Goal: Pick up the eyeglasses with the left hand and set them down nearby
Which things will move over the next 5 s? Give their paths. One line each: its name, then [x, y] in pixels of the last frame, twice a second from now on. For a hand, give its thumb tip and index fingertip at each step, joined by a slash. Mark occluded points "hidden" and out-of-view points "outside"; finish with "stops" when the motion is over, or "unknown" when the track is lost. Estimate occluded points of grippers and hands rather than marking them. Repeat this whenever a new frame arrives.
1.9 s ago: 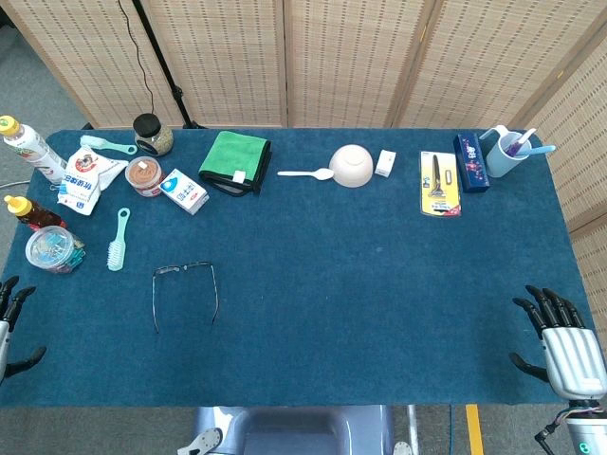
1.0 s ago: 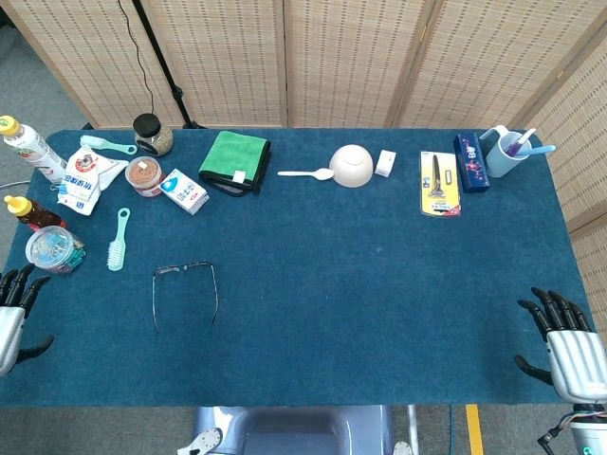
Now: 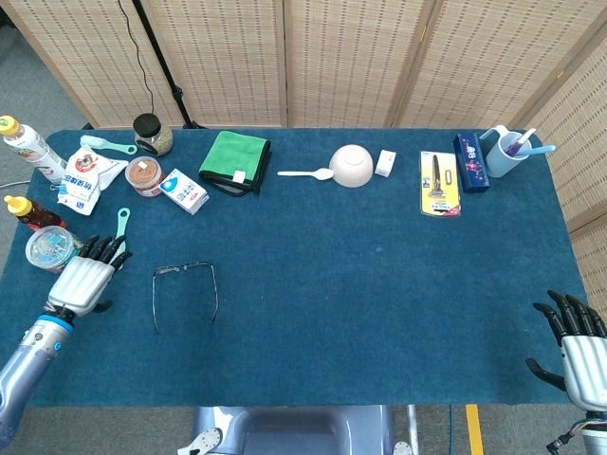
thin-framed eyeglasses: [185, 288] [185, 288] [185, 288] [185, 288] [187, 287] [188, 286] [188, 287] [188, 293] [194, 294] [221, 296] [233, 270]
left robot hand: [112, 302]/[132, 253] [142, 297]/[167, 253] [159, 298]/[186, 256] [151, 299]/[178, 256] [156, 300]/[187, 259] [156, 300]/[184, 260] [159, 298]/[186, 263] [166, 295]/[188, 264] [179, 292]/[199, 263] [209, 288]/[228, 264] [209, 286]/[240, 248]
right robot hand: [526, 359]/[533, 304] [536, 363]/[545, 307] [544, 366]/[556, 310] [544, 366]/[556, 310] [546, 368]/[559, 312] [547, 369]/[560, 313] [548, 370]/[561, 314] [548, 370]/[561, 314] [552, 371]/[565, 315] [555, 373]/[570, 318] [557, 373]/[572, 318]

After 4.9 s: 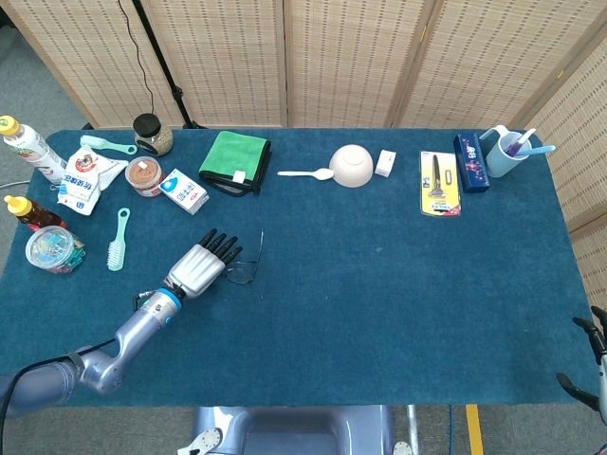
left robot hand: [212, 285]/[242, 248] [197, 290]/[231, 246] [211, 309]/[245, 268] [242, 338]/[282, 301] [266, 330]/[302, 290] [254, 308]/[282, 263] [231, 300]/[253, 254] [238, 300]/[252, 247] [253, 300]/[261, 246] stops

